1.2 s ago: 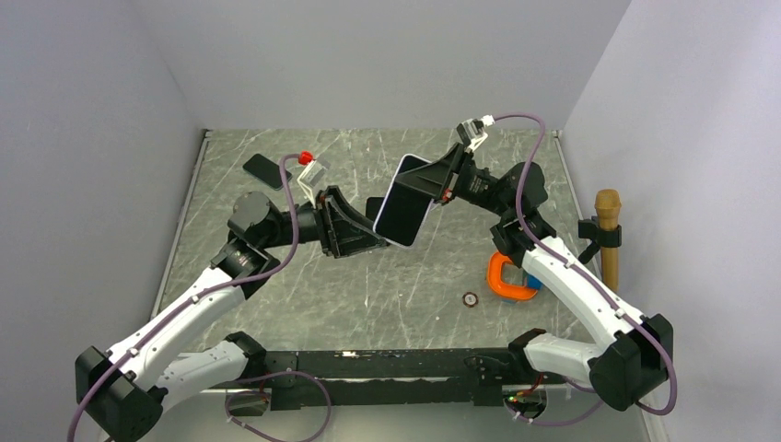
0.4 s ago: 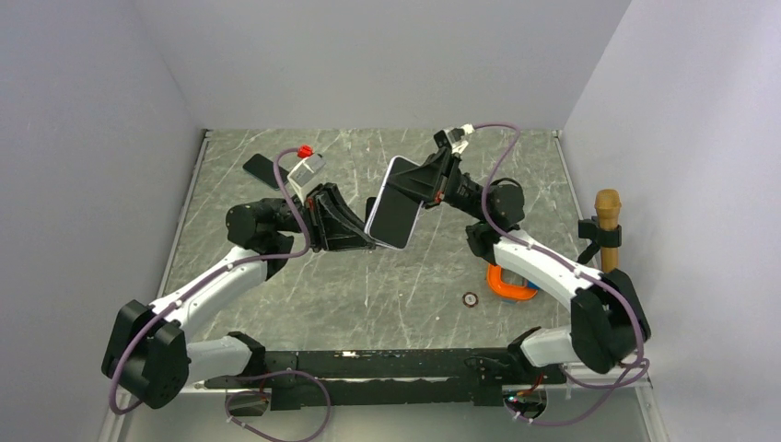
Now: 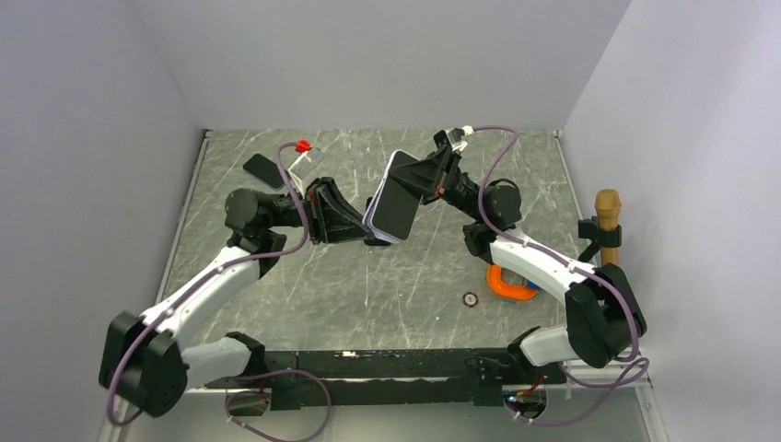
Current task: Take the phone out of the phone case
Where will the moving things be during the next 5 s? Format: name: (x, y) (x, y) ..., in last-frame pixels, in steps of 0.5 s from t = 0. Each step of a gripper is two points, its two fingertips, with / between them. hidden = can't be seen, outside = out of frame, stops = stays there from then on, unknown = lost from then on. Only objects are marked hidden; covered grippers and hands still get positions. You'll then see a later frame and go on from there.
black smartphone: (395, 197) (400, 198) (405, 199) (405, 199) (402, 198) (399, 198) (394, 189) (373, 181) (371, 180) (372, 192) (350, 208)
lavender phone case: (393, 198) (400, 198) (405, 199) (405, 199) (402, 198) (399, 198) (394, 189) (373, 181) (371, 180) (376, 167) (397, 161)
robot's left gripper: (376, 228)/(375, 230) (359, 223)/(370, 236) (376, 236)/(372, 253) (385, 237)/(380, 249) (386, 230)/(386, 239) (399, 229)/(400, 229) (391, 214)/(392, 214) (376, 208)/(376, 208) (376, 206)/(376, 206) (375, 207)/(374, 206) (372, 252)/(372, 251)
robot's right gripper: (387, 171)/(384, 173) (394, 171)/(393, 173) (396, 174)/(395, 175) (395, 175)/(394, 176) (393, 174)/(393, 176) (385, 179)/(386, 180) (412, 207)/(416, 207) (394, 217)/(396, 217) (376, 218)/(378, 217) (368, 207)/(369, 206) (394, 165)/(395, 167)

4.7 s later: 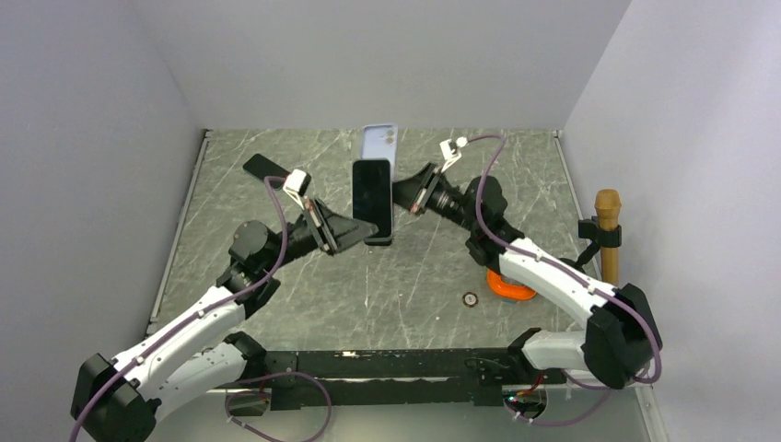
black smartphone: (372, 199) (338, 212) (274, 212) (245, 210) (251, 193) (252, 192) (250, 193) hidden hidden hidden hidden
lavender phone case: (378, 160) (406, 161) (426, 195) (434, 211) (434, 215) (431, 218) (428, 220) (416, 220) (410, 220) stops
robot's left gripper: (377, 226)/(377, 226) (344, 236)/(345, 236) (274, 244)/(275, 243) (259, 212)/(260, 210) (265, 199)/(265, 196) (264, 208)/(266, 179) (265, 235)/(270, 203) (294, 195)/(324, 185) (290, 186)/(320, 184) stops
robot's right gripper: (377, 187)/(377, 188) (403, 186)/(405, 187) (430, 234)/(432, 235) (432, 239)/(434, 240) (432, 240)/(434, 241) (430, 241)/(432, 242) (428, 246)/(430, 247) (416, 238)/(418, 239) (408, 235)/(410, 236) (397, 223)/(421, 234) (430, 222)/(466, 224)

